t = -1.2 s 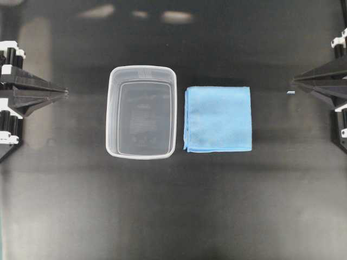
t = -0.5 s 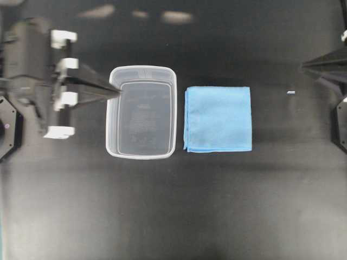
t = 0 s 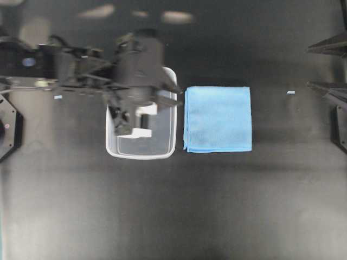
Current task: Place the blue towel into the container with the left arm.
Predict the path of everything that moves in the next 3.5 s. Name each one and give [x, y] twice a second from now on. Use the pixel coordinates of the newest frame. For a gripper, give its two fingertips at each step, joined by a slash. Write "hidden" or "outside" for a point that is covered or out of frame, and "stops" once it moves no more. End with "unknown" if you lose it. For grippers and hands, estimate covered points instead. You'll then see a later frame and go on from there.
blue towel: [218, 119] [218, 119] [218, 119] [217, 119] [207, 114] [168, 105] [146, 110] [143, 118]
robot's left gripper: [183, 85]/[182, 104] [221, 85]/[221, 123] [225, 103]/[224, 136] [214, 126]/[214, 134] [224, 109]/[223, 115] [165, 92]/[165, 99] [146, 100]/[146, 106] [144, 92]/[143, 116]
robot's right gripper: [310, 88]/[309, 45] [312, 88]/[311, 45] [312, 88]/[311, 45] [317, 85]/[316, 41] [322, 87]/[319, 43] stops

